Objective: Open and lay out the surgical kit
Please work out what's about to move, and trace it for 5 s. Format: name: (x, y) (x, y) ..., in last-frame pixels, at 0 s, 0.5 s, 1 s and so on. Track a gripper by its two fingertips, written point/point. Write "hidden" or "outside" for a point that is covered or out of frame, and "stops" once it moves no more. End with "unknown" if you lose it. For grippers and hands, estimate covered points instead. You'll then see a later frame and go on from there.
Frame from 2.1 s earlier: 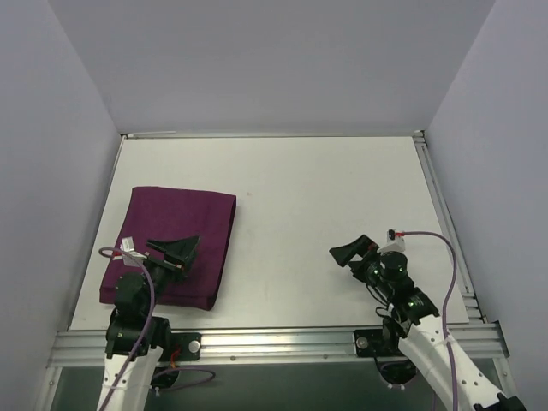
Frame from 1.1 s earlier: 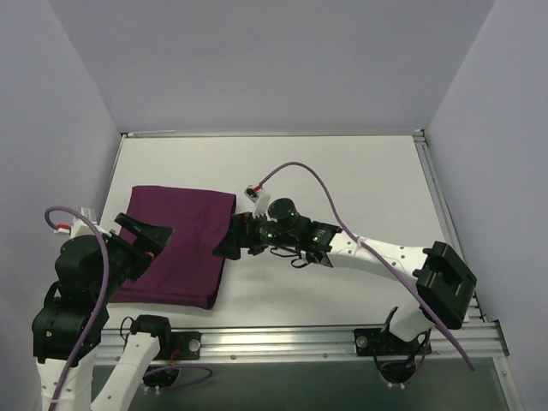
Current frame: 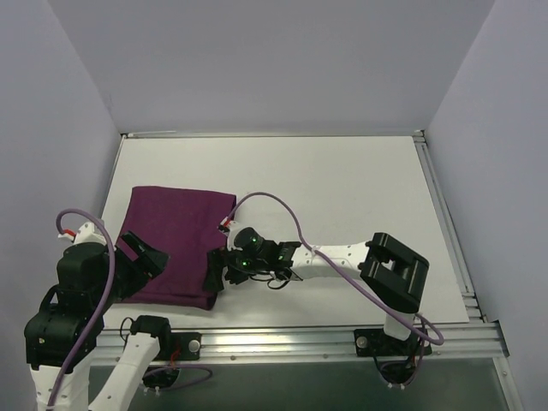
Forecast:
purple wrap cloth: (170, 246) (170, 246) (177, 242) (205, 228) (228, 215) (228, 215) (231, 215) (262, 212) (282, 206) stops
left gripper: (169, 255)/(154, 274) (170, 256)/(155, 275) (173, 251)/(153, 271) (183, 233)/(149, 254) (184, 203)/(157, 222) (165, 186)/(155, 197) (173, 199)/(166, 209) (203, 217)/(197, 224) (223, 224)/(217, 232) (226, 212)/(202, 220) (259, 210)/(232, 213)
right gripper: (204, 289)/(217, 290) (196, 288)/(209, 289) (214, 273)/(223, 275) (260, 225)/(266, 227) (291, 194)/(300, 195) (312, 213)/(320, 214) (298, 234)/(304, 234) (320, 228)/(330, 230) (340, 212)/(362, 216) (331, 200)/(354, 204) (329, 224)/(347, 229)

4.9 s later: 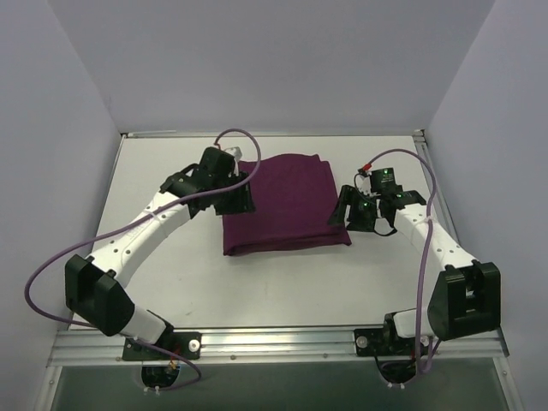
purple wrap cloth: (284, 205) (284, 205) (284, 205) (284, 205) (275, 208) (255, 212) (249, 213) stops
left gripper: (253, 210)/(226, 214) (282, 209)/(254, 208) (321, 219)/(307, 226) (309, 204)/(300, 211) (248, 194)/(237, 200) (180, 213)/(156, 230) (173, 223)/(136, 247) (176, 223)/(137, 247) stops
right gripper: (329, 223)/(349, 229) (332, 227)/(338, 229) (332, 209)/(338, 212) (331, 195)/(342, 201) (310, 189)/(329, 195) (266, 210)/(288, 208) (236, 225)/(258, 218) (227, 231)/(247, 223) (222, 230)/(242, 223) (221, 234)/(241, 226) (231, 230)/(242, 226)

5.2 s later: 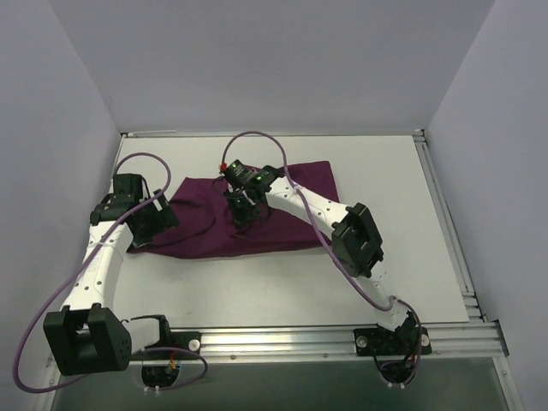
purple wrap cloth: (249, 213) (282, 205) (284, 210) stops
left gripper: (178, 223)/(137, 247) (180, 223)/(141, 245) (196, 218)/(161, 231) (208, 218)/(181, 224) (214, 222)/(200, 223) (211, 215)/(205, 216) (152, 166)/(145, 170) (167, 172)/(143, 183) (195, 193)/(163, 203) (198, 198)/(166, 206) (196, 199)/(164, 207)
right gripper: (237, 226)/(242, 224) (412, 178)/(417, 181) (394, 180)/(410, 189) (371, 178)/(394, 190) (357, 178)/(381, 189) (354, 181)/(379, 191) (350, 179)/(375, 187) (363, 172)/(386, 181) (373, 170)/(392, 177) (374, 171)/(390, 177) (371, 172)/(386, 178)

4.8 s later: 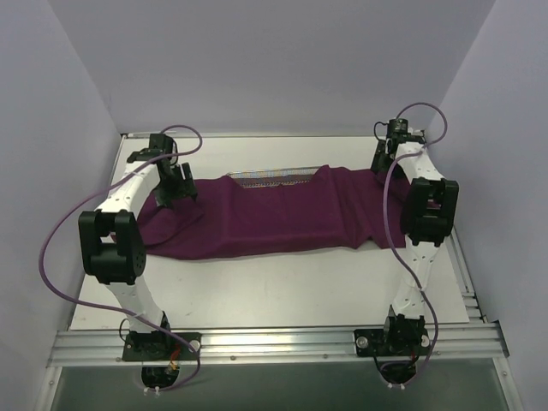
left gripper: (196, 199)/(164, 207) (195, 199)/(164, 207) (194, 199)/(163, 208) (193, 199)/(161, 208) (196, 201)/(166, 209) (201, 203)/(173, 209) (205, 205)/(180, 210) (203, 211)/(189, 213) (201, 209)/(194, 210) (180, 186)/(175, 189) (140, 221)/(135, 226)
right gripper: (372, 171)/(388, 177) (370, 174)/(384, 179) (369, 173)/(382, 178) (370, 173)/(378, 176) (372, 171)/(378, 173) (373, 169)/(379, 171) (375, 166)/(381, 168) (375, 168)/(381, 170) (375, 169)/(381, 171) (384, 163)/(389, 164) (400, 176)/(405, 180)

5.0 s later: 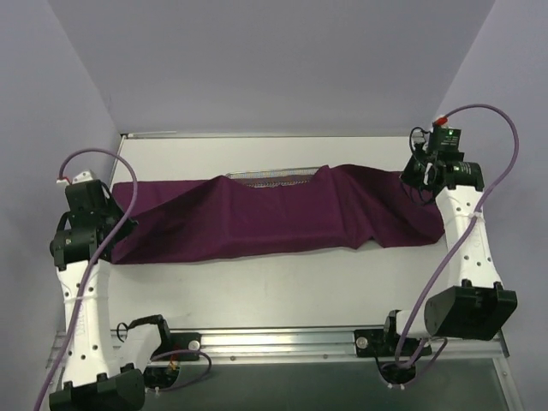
purple wrap cloth: (278, 214) (277, 217) (279, 229) (276, 237) (276, 237) (276, 237) (276, 233) (276, 224) (276, 215) stops
wire mesh instrument tray: (280, 204) (280, 204) (280, 204) (280, 204) (280, 204) (280, 204) (279, 203) (279, 197) (278, 189) stops
left gripper: (137, 223)/(133, 229) (117, 249)/(112, 253) (88, 266)/(83, 270) (128, 236)/(118, 247) (160, 203)/(148, 211) (163, 211)/(155, 216) (164, 208)/(159, 211) (165, 195)/(157, 200) (165, 180)/(153, 191) (173, 167)/(153, 180) (210, 187)/(183, 192)
right gripper: (401, 177)/(406, 182) (433, 233)/(438, 237) (450, 269)/(455, 275) (389, 213)/(396, 219) (376, 183)/(383, 188) (375, 193)/(381, 195) (375, 186)/(380, 188) (373, 173)/(380, 176) (371, 165)/(381, 169) (361, 158)/(382, 165) (325, 161)/(349, 169)

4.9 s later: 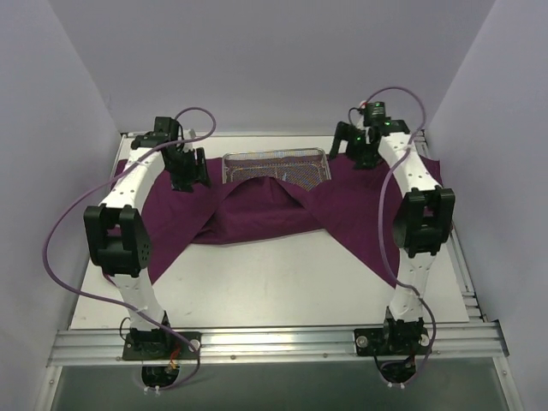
purple wrap cloth: (277, 211) (277, 211) (277, 211) (277, 211) (277, 211) (277, 216) (277, 224) (271, 238) (269, 242) stops
left gripper: (209, 185)/(182, 191) (214, 199)/(187, 201) (212, 193)/(185, 198) (210, 191)/(183, 196) (207, 192)/(178, 197) (202, 200)/(172, 206) (184, 208)/(157, 221) (183, 206)/(163, 217) (180, 203)/(169, 210) (176, 201)/(171, 205) (175, 201)/(170, 205)
right gripper: (330, 156)/(355, 166) (293, 191)/(316, 188) (280, 198)/(300, 199) (286, 201)/(293, 200) (298, 207)/(304, 206) (308, 252)/(314, 250) (323, 289)/(334, 283) (322, 235)/(350, 235) (354, 205)/(373, 207) (393, 193)/(399, 195) (410, 187)/(415, 189)

